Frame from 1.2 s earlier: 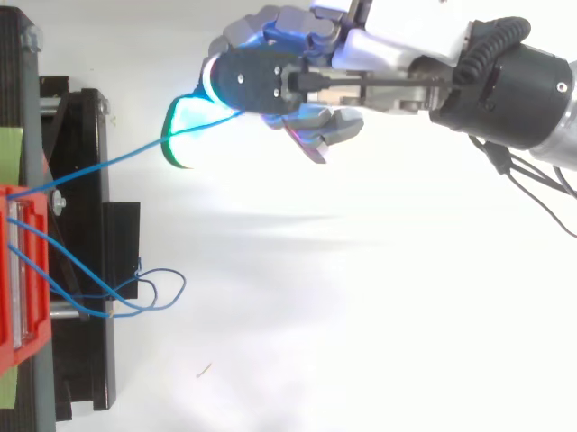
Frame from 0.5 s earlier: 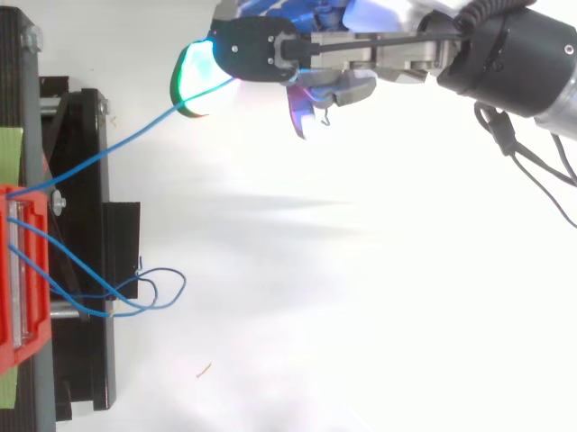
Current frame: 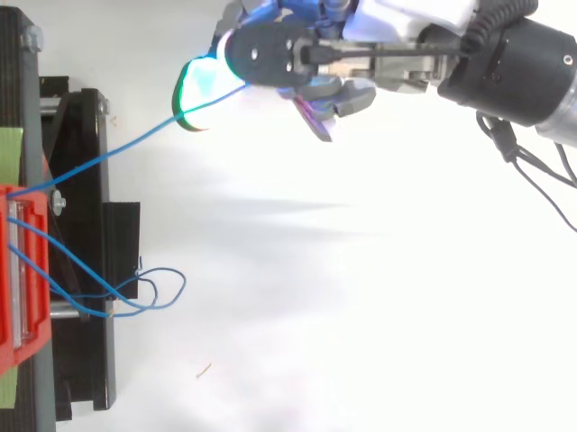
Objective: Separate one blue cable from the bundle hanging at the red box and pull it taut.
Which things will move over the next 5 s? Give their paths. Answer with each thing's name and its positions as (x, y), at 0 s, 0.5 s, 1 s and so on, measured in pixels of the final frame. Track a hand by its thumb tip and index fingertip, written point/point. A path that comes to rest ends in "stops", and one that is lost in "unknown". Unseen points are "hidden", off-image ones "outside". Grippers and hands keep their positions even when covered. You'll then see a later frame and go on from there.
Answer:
blue cable: (139, 139) (140, 142) (139, 158) (141, 170) (141, 167) (141, 169) (141, 171) (141, 172) (141, 180) (144, 198) (146, 199)
five-fingered robot hand: (226, 54)/(200, 116) (227, 96)/(205, 119) (225, 121)/(206, 138) (230, 141)/(207, 147) (234, 137)/(212, 155) (233, 136)/(213, 155) (231, 134)/(215, 155) (229, 135)/(216, 156) (228, 150)/(215, 169) (228, 176)/(212, 189) (230, 177)/(210, 190)

